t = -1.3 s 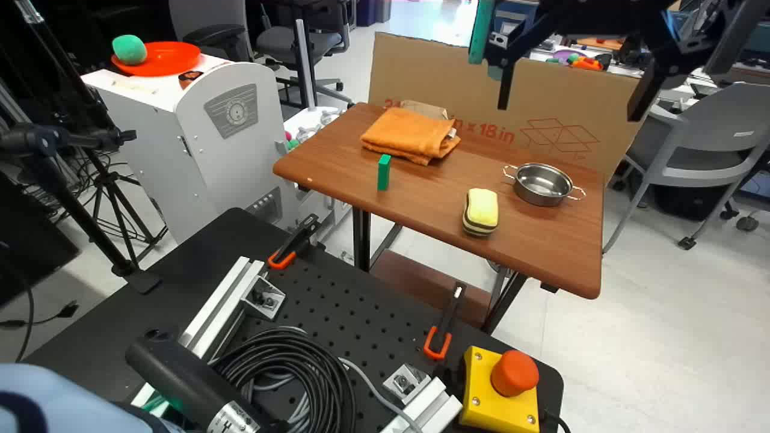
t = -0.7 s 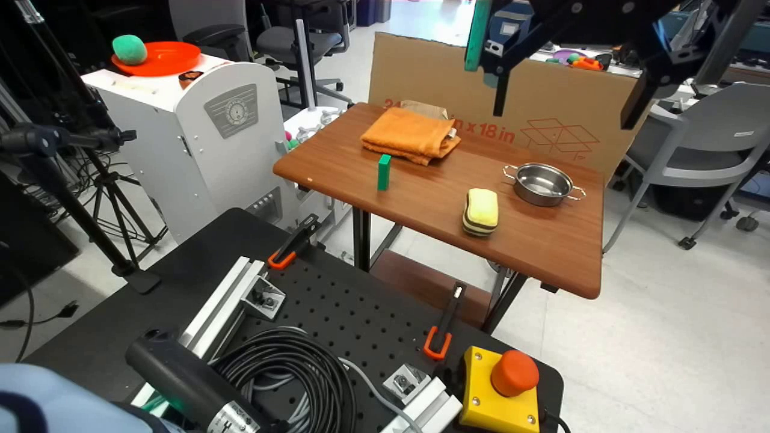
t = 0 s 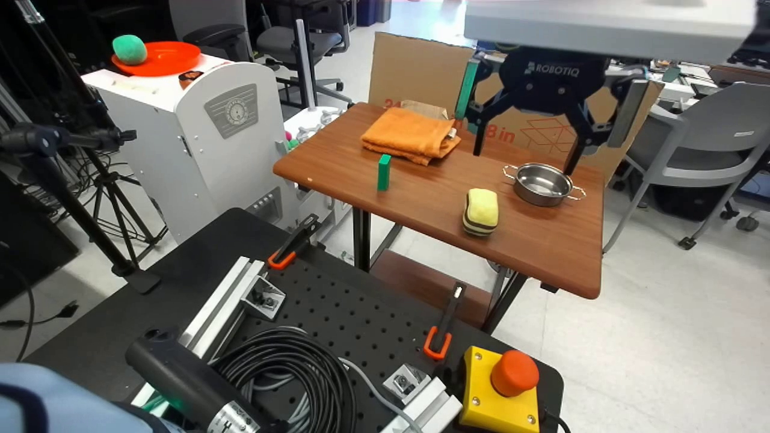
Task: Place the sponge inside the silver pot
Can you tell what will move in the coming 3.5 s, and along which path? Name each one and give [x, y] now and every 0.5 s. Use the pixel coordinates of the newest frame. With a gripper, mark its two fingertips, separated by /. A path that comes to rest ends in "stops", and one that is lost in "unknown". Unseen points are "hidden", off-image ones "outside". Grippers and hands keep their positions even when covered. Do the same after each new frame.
yellow layered sponge: [481, 212] [481, 212] [481, 212] [489, 200] [537, 155] [553, 162] [544, 176] [541, 179]
gripper: [563, 170]/[481, 154] [529, 208]/[466, 194] [503, 223]/[458, 212] [490, 217]/[474, 214] [539, 164]/[528, 163] [560, 172]/[550, 171] [550, 193]/[533, 190] [568, 179]/[521, 175]

